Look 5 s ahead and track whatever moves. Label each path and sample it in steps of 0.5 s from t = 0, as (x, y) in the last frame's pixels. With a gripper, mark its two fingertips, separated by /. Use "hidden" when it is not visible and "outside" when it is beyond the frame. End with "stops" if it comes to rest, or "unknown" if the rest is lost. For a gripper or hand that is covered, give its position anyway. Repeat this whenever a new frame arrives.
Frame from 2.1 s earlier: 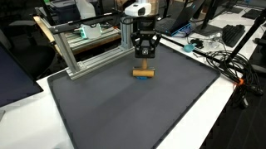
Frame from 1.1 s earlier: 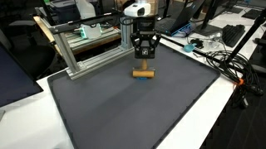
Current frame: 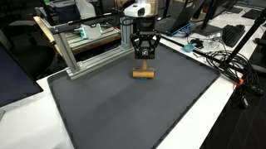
wooden roller with handle: (144, 69) (144, 69) (144, 69) (144, 70) (144, 70) (143, 71) (143, 71) (143, 70) (142, 63) stops
gripper: (140, 56)/(149, 56) (140, 56)/(149, 56) (140, 56)/(149, 56) (140, 56)/(149, 57) (140, 57)/(149, 57) (140, 57)/(149, 58) (139, 58)/(148, 57) (138, 57)/(147, 56) (137, 49)/(145, 47) (143, 44)/(149, 42) (141, 48)/(145, 45)

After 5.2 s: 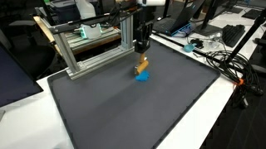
wooden roller with handle: (142, 62) (143, 67) (144, 69) stops
gripper: (141, 49)/(145, 45) (142, 54)/(146, 51) (144, 55)/(148, 52) (145, 56)/(148, 52) (144, 57)/(147, 53) stops

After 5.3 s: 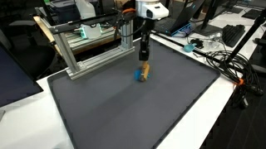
wooden roller with handle: (145, 69) (144, 69) (144, 69) (143, 69) (143, 68) (142, 68) (142, 68) (141, 68) (141, 68) (139, 68) (135, 67)
gripper: (144, 56)/(145, 52) (143, 56)/(144, 52) (142, 56)/(143, 52) (141, 56)/(142, 52) (140, 55)/(141, 51) (140, 55)/(141, 51) (139, 55)/(140, 51) (138, 55)/(139, 51) (138, 55)/(139, 51) (136, 55)/(137, 51) (132, 55)/(133, 50)

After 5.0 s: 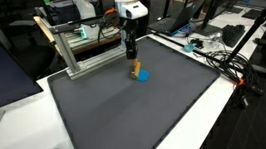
wooden roller with handle: (135, 67) (126, 66) (116, 60) (117, 55) (120, 44) (121, 34) (119, 31) (115, 29) stops
gripper: (132, 55)/(133, 50) (125, 55)/(127, 50) (114, 50)/(117, 46) (115, 44)/(120, 41) (117, 30)/(124, 28) (119, 18)/(126, 17) (115, 13)/(122, 12) (110, 13)/(118, 13) (109, 13)/(117, 13) (106, 12)/(119, 10) (105, 7)/(119, 7)

